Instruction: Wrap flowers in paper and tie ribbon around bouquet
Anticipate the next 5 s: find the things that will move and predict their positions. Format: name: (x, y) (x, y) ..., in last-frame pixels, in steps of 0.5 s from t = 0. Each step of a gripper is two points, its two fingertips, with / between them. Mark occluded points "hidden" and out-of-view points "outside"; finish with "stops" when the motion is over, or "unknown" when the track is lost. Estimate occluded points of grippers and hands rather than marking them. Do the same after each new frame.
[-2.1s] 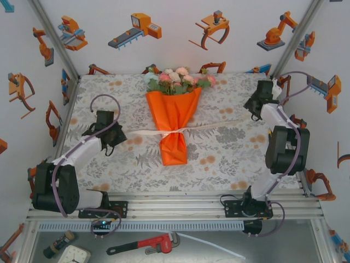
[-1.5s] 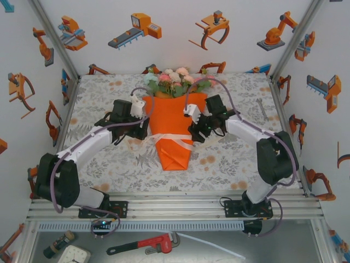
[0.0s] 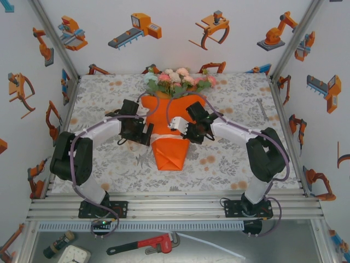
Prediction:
flower bouquet in orange paper: (173, 111) (173, 111) (174, 111) (177, 107) (181, 102) (184, 99) (185, 98) (186, 97) (186, 100) stops
cream ribbon: (168, 138) (168, 137) (170, 134) (179, 126) (185, 122) (188, 122) (190, 122) (192, 122) (191, 125) stops
robot's left gripper: (136, 131)/(149, 136) (141, 134)/(141, 134) (137, 133)/(137, 133) (136, 134)/(136, 134) (136, 133)/(136, 133) (137, 131)/(137, 131) (137, 130)/(137, 130) (137, 128)/(137, 128) (132, 126)/(134, 126) (128, 120)/(138, 120) (117, 134)/(125, 128)
robot's right gripper: (187, 139)/(187, 139) (188, 137)/(190, 134) (198, 119)/(198, 119) (218, 101)/(218, 101) (228, 97)/(228, 97) (236, 95)/(236, 95) (247, 102)/(247, 102) (255, 107)/(255, 107) (253, 104)/(253, 104) (241, 105)/(241, 105) (255, 110)/(261, 118)

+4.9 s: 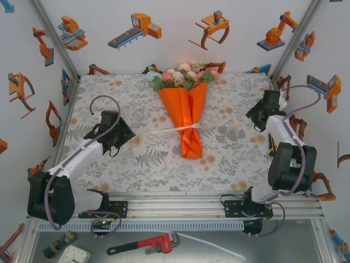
cream ribbon: (192, 127) (192, 127) (192, 127) (192, 126) (191, 126) (192, 126) (188, 125) (187, 125) stops
robot's left gripper: (118, 133)/(126, 128) (117, 135)/(125, 128) (113, 139)/(125, 126) (131, 123)/(145, 119) (141, 127)/(153, 132) (151, 118)/(151, 118) (178, 99)/(178, 99) (176, 104)/(176, 104) (179, 99)/(179, 99) (180, 100)/(180, 100) (180, 104)/(180, 104)
robot's right gripper: (257, 112)/(264, 119) (232, 113)/(236, 122) (240, 113)/(242, 118) (231, 90)/(231, 90) (225, 85)/(225, 85) (228, 87)/(228, 87) (222, 93)/(222, 93) (182, 92)/(185, 96) (200, 83)/(208, 89) (197, 86)/(206, 91) (221, 115)/(228, 121)

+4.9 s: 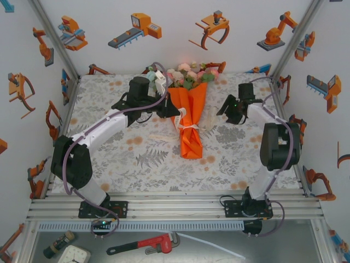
cream ribbon: (185, 126) (185, 126) (185, 126) (185, 125) (183, 124) (181, 125) (180, 125) stops
robot's left gripper: (180, 104)/(180, 104) (181, 104)/(181, 104) (180, 104)/(180, 104) (180, 105)/(180, 105) (179, 108)/(179, 108) (176, 105)/(176, 105) (176, 102)/(176, 102) (161, 96)/(169, 97) (153, 117)/(159, 113) (160, 118)/(165, 116) (165, 118)/(170, 117)
robot's right gripper: (224, 109)/(231, 115) (219, 112)/(225, 116) (222, 112)/(222, 112) (217, 98)/(217, 98) (175, 92)/(176, 93) (198, 83)/(204, 87) (180, 105)/(187, 100) (181, 99)/(181, 99) (182, 101)/(182, 101) stops

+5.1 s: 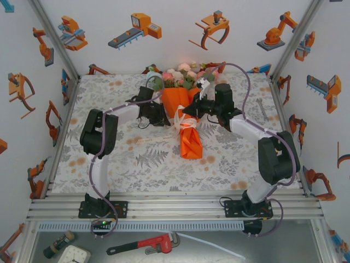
robot's left gripper: (165, 118)/(169, 117) (152, 114)/(153, 113) (166, 124)/(167, 122) (194, 115)/(200, 112) (194, 125)/(204, 130) (162, 94)/(173, 93) (172, 104)/(179, 103) (177, 105)/(177, 105) (179, 105)/(179, 105) (162, 113)/(166, 113) (165, 110)/(172, 113)
robot's right gripper: (184, 103)/(184, 103) (187, 101)/(187, 101) (190, 98)/(190, 98) (190, 98)/(190, 98) (190, 98)/(190, 98) (188, 102)/(188, 102) (184, 106)/(184, 106) (191, 110)/(200, 110) (200, 127)/(205, 128) (193, 120)/(193, 120) (187, 119)/(187, 119)

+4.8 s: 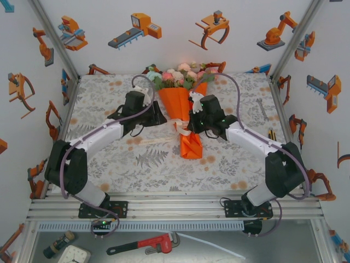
robot's left gripper: (156, 112)/(164, 112) (183, 119)/(188, 127) (186, 123)/(187, 126) (188, 118)/(188, 118) (184, 116)/(184, 116) (185, 119)/(185, 119) (184, 111)/(184, 111) (185, 113)/(185, 113) (186, 112)/(186, 112) stops
robot's right gripper: (188, 120)/(188, 120) (186, 119)/(186, 119) (184, 121)/(184, 121) (194, 111)/(199, 110) (189, 117)/(194, 114) (189, 113)/(189, 112) (185, 116)/(187, 115) (185, 117)/(191, 114) (201, 109)/(205, 109) (194, 113)/(197, 113) (190, 113)/(195, 113)

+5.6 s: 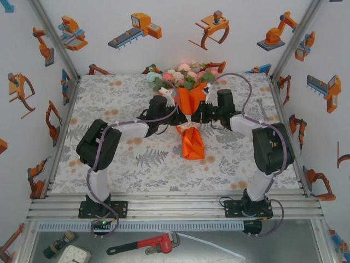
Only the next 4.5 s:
robot's left gripper: (187, 111)/(187, 111) (173, 106)/(179, 106) (179, 108)/(186, 108) (169, 112)/(178, 112) (156, 114)/(163, 115) (160, 116)/(167, 117) (164, 113)/(171, 115) (172, 114)/(173, 114) (152, 117)/(152, 117) (144, 119)/(144, 119)
robot's right gripper: (191, 111)/(191, 111) (194, 110)/(194, 110) (193, 110)/(193, 110) (198, 109)/(198, 109) (198, 109)/(198, 109) (197, 110)/(197, 110) (197, 111)/(197, 111) (197, 111)/(197, 111) (208, 109)/(208, 109) (216, 112)/(216, 112)

